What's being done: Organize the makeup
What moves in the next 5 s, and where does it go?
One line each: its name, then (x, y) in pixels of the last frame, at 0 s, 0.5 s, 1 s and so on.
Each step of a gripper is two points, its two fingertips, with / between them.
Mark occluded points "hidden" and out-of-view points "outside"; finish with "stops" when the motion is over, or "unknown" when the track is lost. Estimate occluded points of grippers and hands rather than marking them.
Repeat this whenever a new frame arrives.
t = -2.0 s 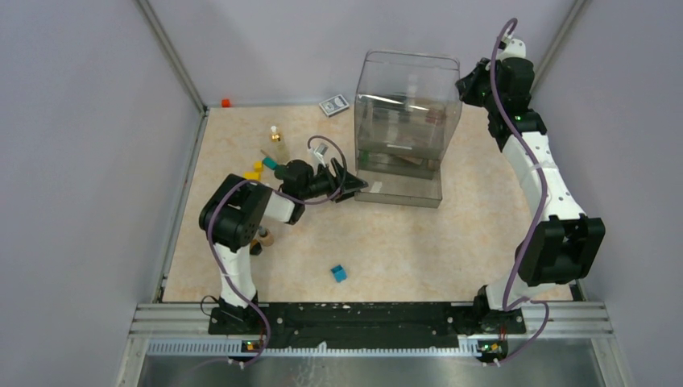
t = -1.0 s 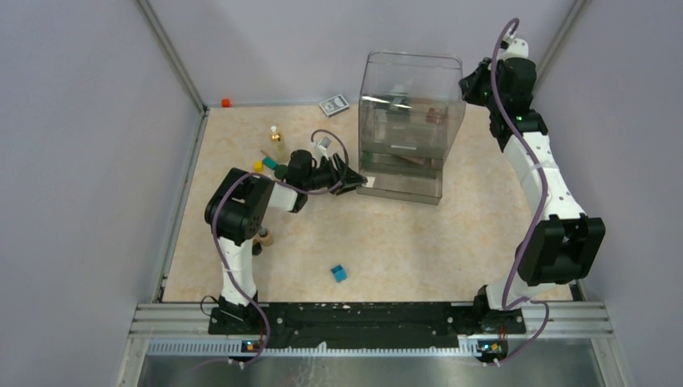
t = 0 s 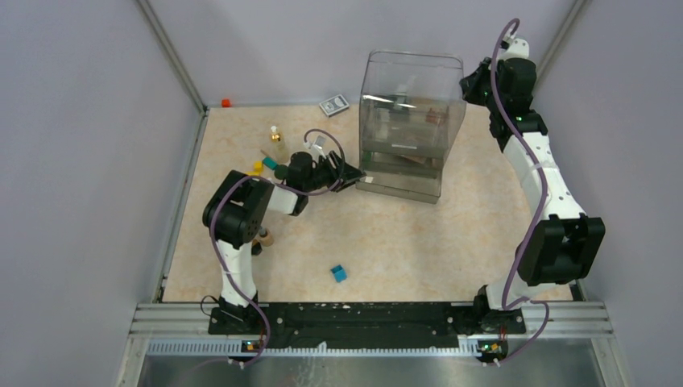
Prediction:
robot's left gripper: (361, 178)/(366, 172) (365, 179)/(373, 172) (362, 183)/(372, 176) (352, 178)/(367, 172) (324, 151)/(348, 146) (260, 157)/(293, 151) (224, 194)/(259, 184) (211, 208)/(246, 195) stops
robot's right gripper: (460, 82)/(460, 82) (460, 82)/(460, 82) (458, 83)/(459, 83) (457, 83)/(460, 84) (460, 76)/(474, 79) (428, 73)/(446, 72) (344, 158)/(358, 150) (312, 215)/(323, 206) (303, 197)/(315, 190) (318, 187)/(327, 180) (320, 186)/(324, 182)

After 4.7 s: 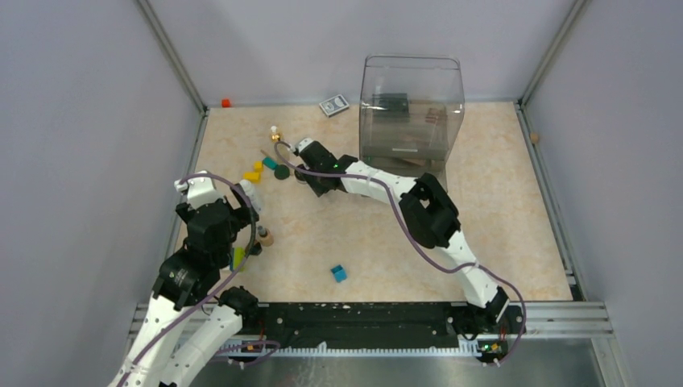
robot's left gripper: (213, 210)/(247, 198) (213, 210)/(247, 198) (213, 209)/(247, 197) (213, 209)/(247, 197) (213, 210)/(247, 198) (213, 210)/(247, 198) (213, 209)/(247, 197) (214, 208)/(248, 196) (210, 215)/(242, 200) (224, 237)/(249, 214) (221, 253)/(240, 227)
robot's right gripper: (318, 189)/(326, 182) (323, 183)/(324, 182) (324, 184)/(324, 184) (334, 187)/(334, 187) (370, 178)/(371, 178) (392, 177)/(393, 176) (410, 176)/(422, 169) (391, 177)/(404, 168) (345, 189)/(358, 179) (349, 204)/(361, 194) (354, 205)/(366, 195)

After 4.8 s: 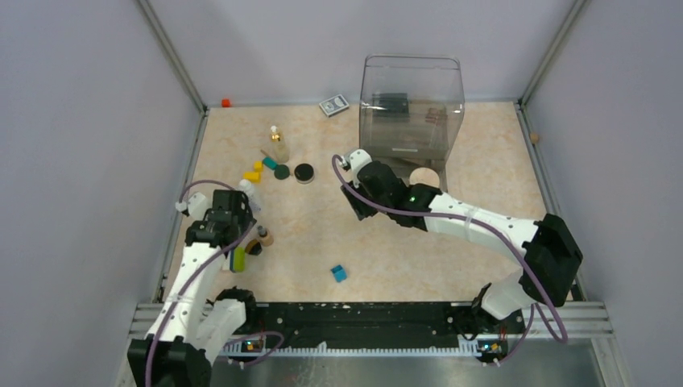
short black and gold kabuki brush: (253, 247) (253, 247) (253, 247) (253, 248) (252, 248) (251, 251) (251, 251) (246, 237) (241, 223) (272, 199) (309, 182)
robot's left gripper: (223, 250)/(243, 225) (229, 251)/(249, 227) (238, 244)/(257, 221) (237, 250)/(256, 226) (242, 251)/(260, 228) (246, 259)/(262, 238) (248, 258)/(261, 241) (248, 252)/(257, 240) (240, 236)/(248, 226) (243, 191)/(252, 183) (356, 173)/(368, 170)
robot's right gripper: (353, 204)/(365, 195) (354, 203)/(367, 194) (354, 204)/(367, 195) (356, 207)/(368, 198) (355, 207)/(368, 198) (355, 208)/(367, 199) (354, 208)/(367, 199) (354, 208)/(367, 199) (355, 207)/(367, 198) (373, 191)/(388, 186) (429, 175)/(445, 175)

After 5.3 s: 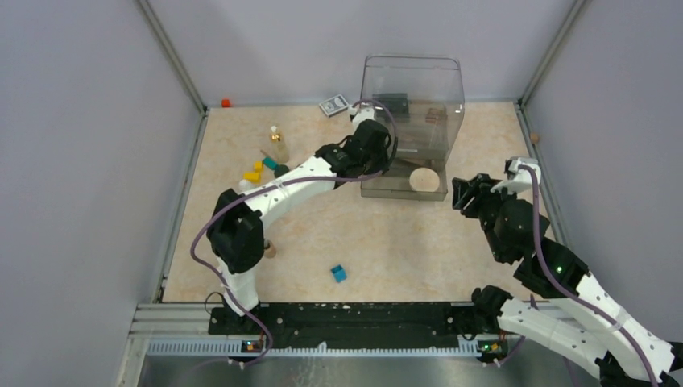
robot's left gripper: (376, 163)/(388, 161) (374, 156)/(398, 154) (341, 154)/(366, 153) (253, 137)/(276, 126) (230, 107)/(247, 92) (251, 117)/(266, 107) (260, 135)/(274, 124) (252, 140)/(264, 127) (253, 141)/(265, 127) (253, 152)/(264, 139) (253, 151)/(264, 139)
robot's right gripper: (455, 177)/(471, 179) (457, 182)/(473, 184) (444, 184)/(460, 185) (431, 185)/(447, 185) (430, 186)/(445, 185) (429, 188)/(444, 187) stops

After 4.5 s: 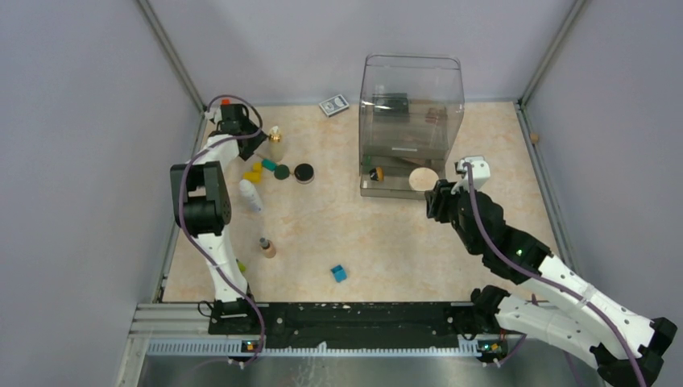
long thin gold makeup brush: (270, 163) (270, 163) (270, 163) (270, 164) (266, 168) (258, 171) (260, 173) (261, 175) (262, 174) (262, 157) (302, 154)
small teal block: (269, 165) (269, 165) (269, 165) (268, 165) (262, 168) (254, 170) (250, 173) (245, 175) stops
dark green round disc: (282, 172) (282, 172) (282, 172) (280, 174) (272, 178) (264, 181) (263, 186) (262, 190) stops
yellow block: (254, 172) (254, 172) (254, 172) (254, 172) (251, 175) (248, 178) (243, 181) (238, 184) stops
robot's left gripper: (253, 152)/(264, 139) (253, 151)/(264, 139) (256, 154)/(262, 147) (258, 153)/(260, 152) (251, 155)/(251, 155) (242, 162)/(247, 156) (240, 163)/(246, 159) (243, 161)/(243, 161) (251, 160)/(251, 160) (238, 137)/(238, 137) (297, 116)/(297, 116)

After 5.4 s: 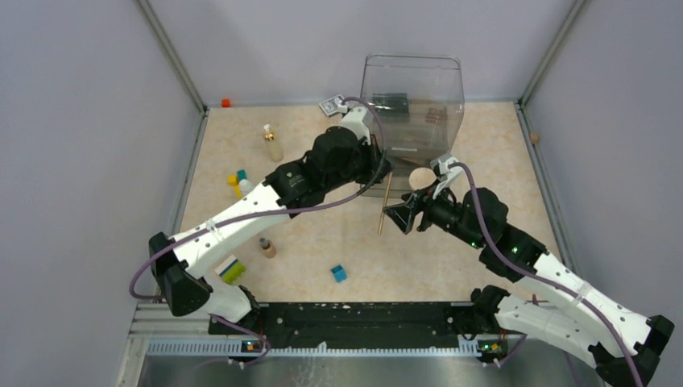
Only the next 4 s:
long thin gold makeup brush: (385, 203) (386, 208) (385, 210) (390, 207) hidden hidden hidden (413, 179) hidden
robot's left gripper: (391, 164)/(391, 164) (397, 171)/(397, 171) (390, 172)/(390, 172) (359, 164)/(389, 165) (295, 154)/(330, 153) (276, 161)/(312, 159) (278, 162)/(314, 160) (298, 162)/(332, 164) (301, 149)/(334, 150)
robot's right gripper: (385, 207)/(401, 196) (381, 198)/(394, 194) (382, 193)/(385, 193) (389, 188)/(390, 187) (396, 180)/(397, 179) (400, 168)/(401, 159) (394, 162)/(403, 146) (405, 156)/(424, 149) (397, 177)/(418, 173)

